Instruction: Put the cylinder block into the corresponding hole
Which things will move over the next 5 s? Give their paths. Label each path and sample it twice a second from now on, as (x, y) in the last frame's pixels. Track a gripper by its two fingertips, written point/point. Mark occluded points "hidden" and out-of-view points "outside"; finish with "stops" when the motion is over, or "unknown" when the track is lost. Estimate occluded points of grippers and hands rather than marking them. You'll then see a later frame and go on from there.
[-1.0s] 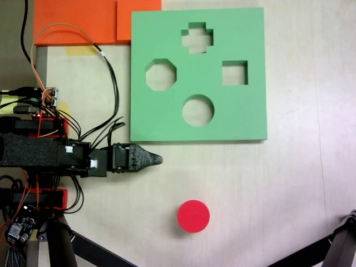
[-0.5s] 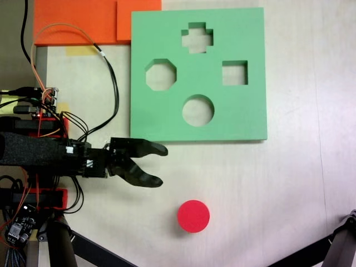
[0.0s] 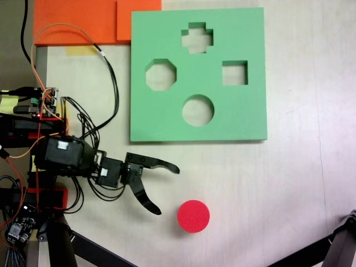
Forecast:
red cylinder block: (194, 216) (194, 216) (193, 215) (191, 199) (194, 153) (197, 106) stops
black robot gripper: (179, 172)/(160, 214) (200, 196)/(177, 234) (211, 204)/(188, 240) (206, 185)/(190, 221) (202, 136)/(200, 174) (199, 87)/(210, 126) (201, 87)/(213, 123) (187, 88)/(197, 130) (180, 132)/(185, 146) (180, 158)/(180, 158) (172, 159)/(173, 159)

